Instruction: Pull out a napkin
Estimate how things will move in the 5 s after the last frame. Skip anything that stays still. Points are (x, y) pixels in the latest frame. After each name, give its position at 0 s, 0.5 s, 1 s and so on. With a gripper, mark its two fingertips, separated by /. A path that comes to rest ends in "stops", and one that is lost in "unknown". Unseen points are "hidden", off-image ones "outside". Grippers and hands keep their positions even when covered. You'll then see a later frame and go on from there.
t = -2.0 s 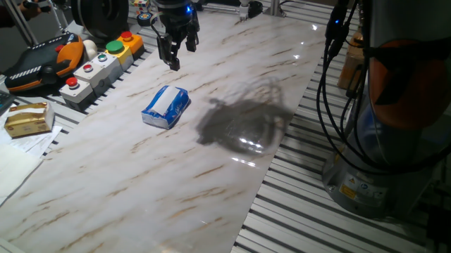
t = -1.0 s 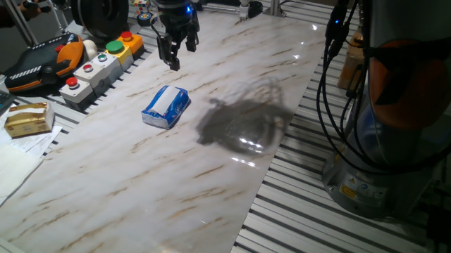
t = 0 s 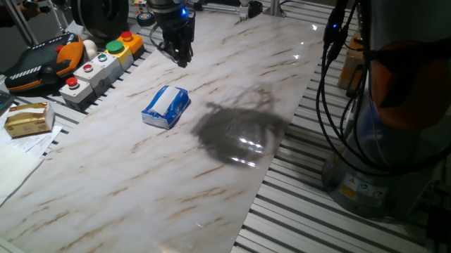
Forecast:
gripper: (182, 63)/(186, 59) (184, 61)/(184, 61) (183, 64)/(183, 64) (180, 71)/(180, 71) (177, 72)/(177, 72) (177, 76)/(177, 76) (174, 81)/(174, 81) (172, 81)/(172, 81) (172, 81)/(172, 81) (170, 82)/(170, 82) (163, 87)/(163, 87)

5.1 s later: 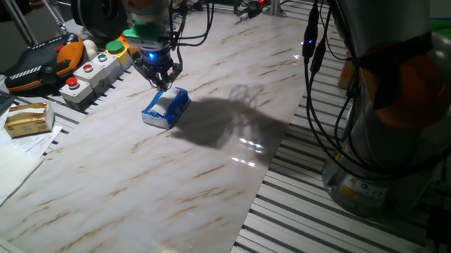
gripper: (161, 87)/(161, 87) (153, 88)/(163, 90) (146, 89)/(167, 94) (147, 94)/(165, 99) (148, 96)/(165, 100) (153, 98)/(169, 102) (158, 99)/(168, 102) (164, 98)/(164, 98) (165, 95)/(165, 95) (164, 90)/(164, 90) (162, 83)/(162, 83)

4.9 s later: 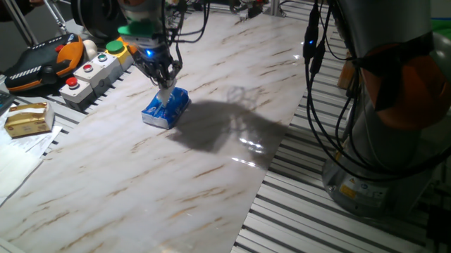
white napkin: (164, 95) (160, 94) (156, 98) (152, 104) (150, 109) (150, 116) (152, 123) (153, 127) (153, 131) (154, 135) (154, 143)
gripper: (163, 84)/(163, 84) (157, 83)/(157, 83) (153, 88)/(153, 88) (149, 94)/(149, 94) (147, 101)/(147, 101) (147, 106)/(147, 106) (148, 112)/(148, 112) (149, 116)/(149, 116) (150, 119)/(150, 119) (145, 121)/(155, 120) (140, 114)/(158, 112)

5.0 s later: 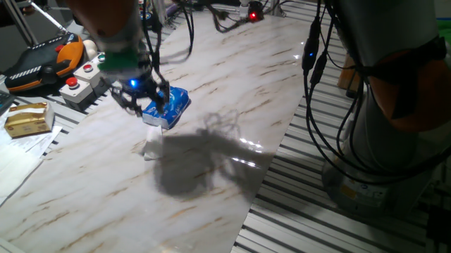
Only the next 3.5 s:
gripper: (140, 114)/(158, 112) (146, 93)/(159, 90) (161, 81)/(162, 81) (169, 72)/(169, 72) (171, 67)/(171, 67) stops

